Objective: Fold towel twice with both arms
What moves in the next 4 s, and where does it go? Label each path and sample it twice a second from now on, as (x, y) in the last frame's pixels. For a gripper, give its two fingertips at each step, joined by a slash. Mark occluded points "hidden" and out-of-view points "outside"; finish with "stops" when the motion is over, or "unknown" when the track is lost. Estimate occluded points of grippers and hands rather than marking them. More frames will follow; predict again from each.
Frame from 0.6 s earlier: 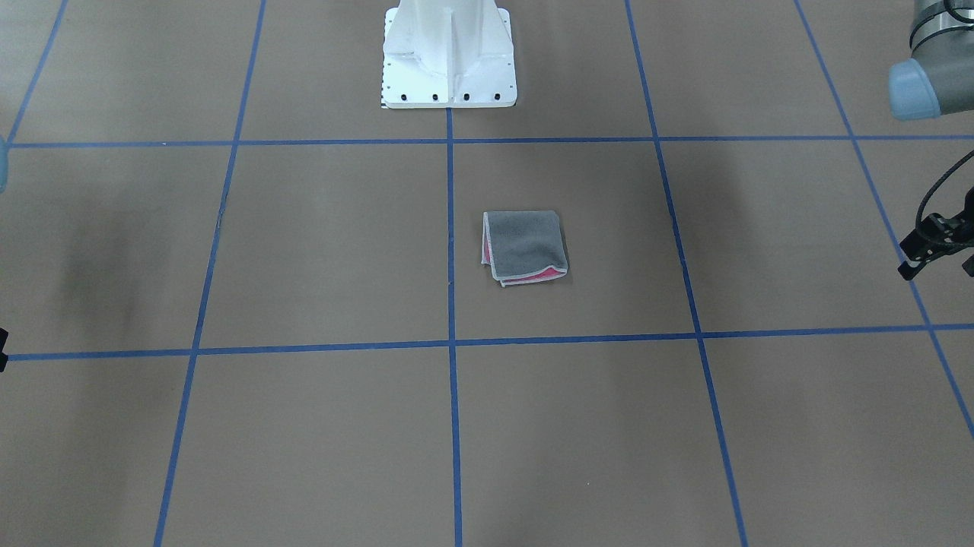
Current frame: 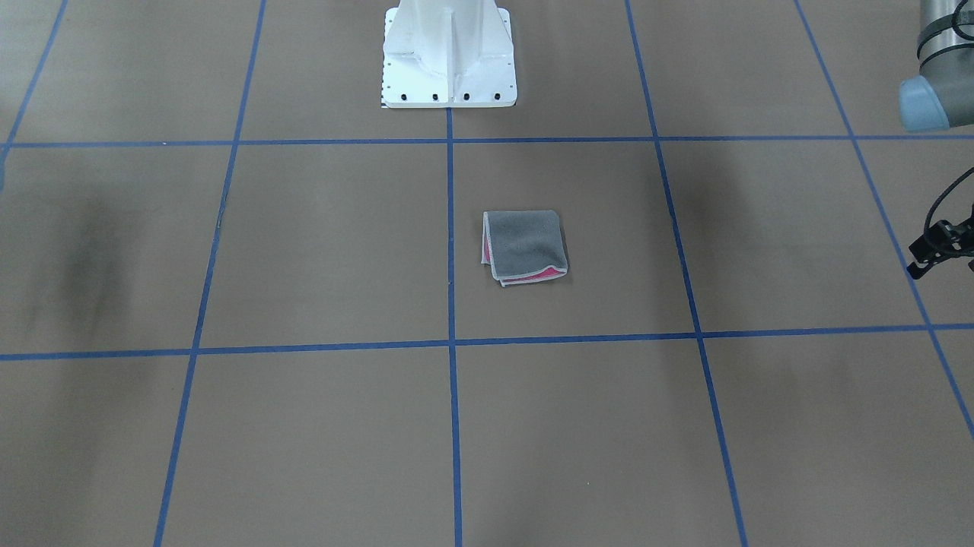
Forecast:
robot's left gripper: (972, 271)/(915, 275) outside/(965, 234) outside outside stops

